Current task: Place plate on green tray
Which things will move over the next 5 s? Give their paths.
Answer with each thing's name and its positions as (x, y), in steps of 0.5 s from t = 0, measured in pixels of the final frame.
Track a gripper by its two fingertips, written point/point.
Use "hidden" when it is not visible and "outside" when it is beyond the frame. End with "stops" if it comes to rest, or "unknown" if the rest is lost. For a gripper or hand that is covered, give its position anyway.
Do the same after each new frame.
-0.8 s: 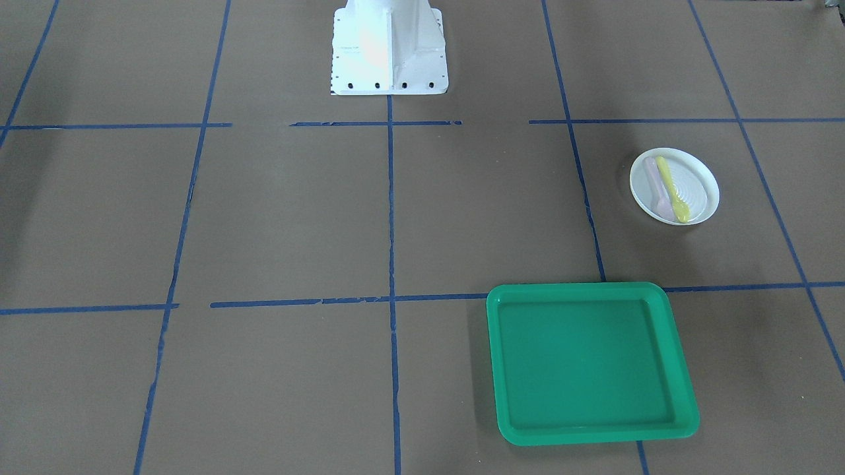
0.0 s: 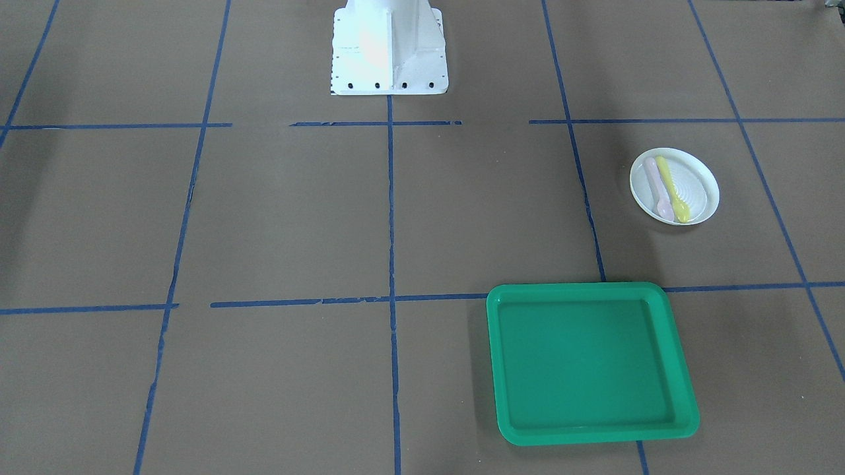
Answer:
white plate with two spoons: (675, 186) (675, 186) (675, 186) (675, 186) (675, 186) (675, 186) (644, 226) (614, 266) (583, 307) (583, 327) (585, 345)
robot's left gripper: outside outside outside/(807, 193) (772, 192)/(733, 187) (736, 184)/(703, 182) (714, 184)/(696, 182) (700, 182)/(697, 181) (680, 187)/(679, 187) (613, 271)/(612, 272) (589, 307)/(588, 308) (603, 319)/(602, 320)

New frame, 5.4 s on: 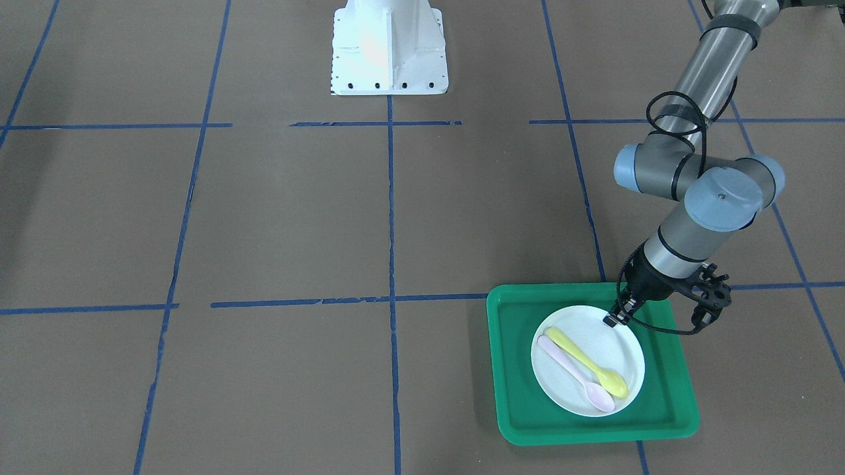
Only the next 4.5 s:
robot's left gripper: (609, 322)/(608, 323) (621, 306)/(604, 326) (662, 275)/(634, 288) (741, 250)/(706, 252) (842, 212)/(800, 207) outside outside outside outside outside

